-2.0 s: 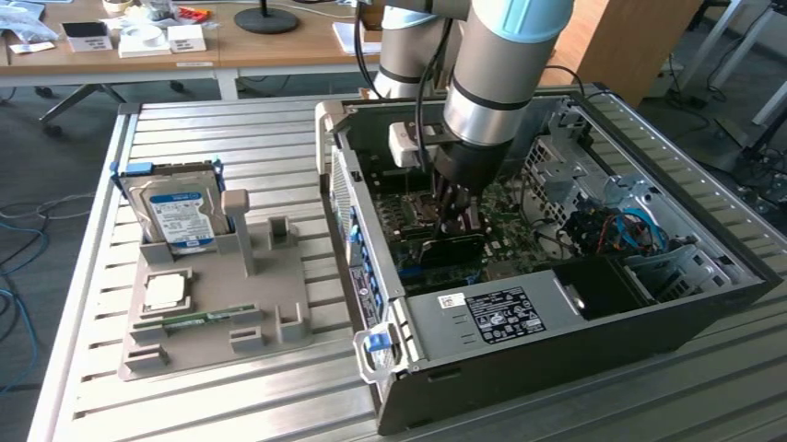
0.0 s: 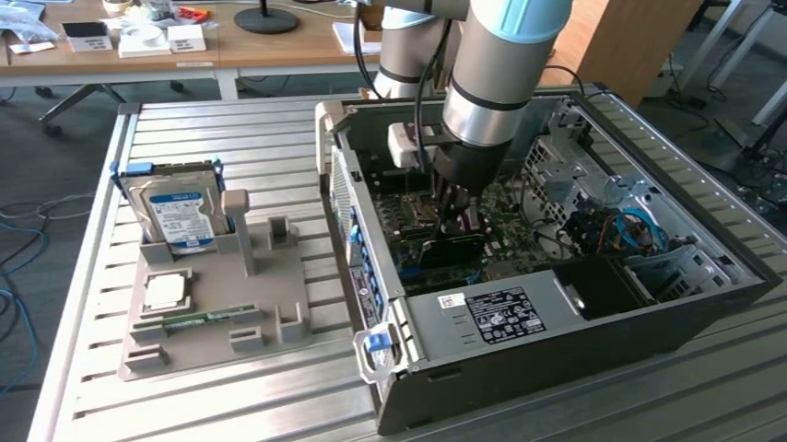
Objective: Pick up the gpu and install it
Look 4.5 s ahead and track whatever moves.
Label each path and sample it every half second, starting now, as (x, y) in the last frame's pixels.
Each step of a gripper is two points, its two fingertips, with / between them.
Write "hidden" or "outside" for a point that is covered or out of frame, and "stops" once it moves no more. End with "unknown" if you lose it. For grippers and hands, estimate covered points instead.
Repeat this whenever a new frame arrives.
gripper: (441, 238)/(441, 239) (441, 238)/(441, 239) (441, 238)/(441, 239) (441, 236)/(441, 237) (442, 233)/(443, 233) (444, 227)/(444, 227) (446, 220)/(446, 220) (448, 213)/(448, 213) (449, 207)/(449, 208) (450, 205)/(450, 205)

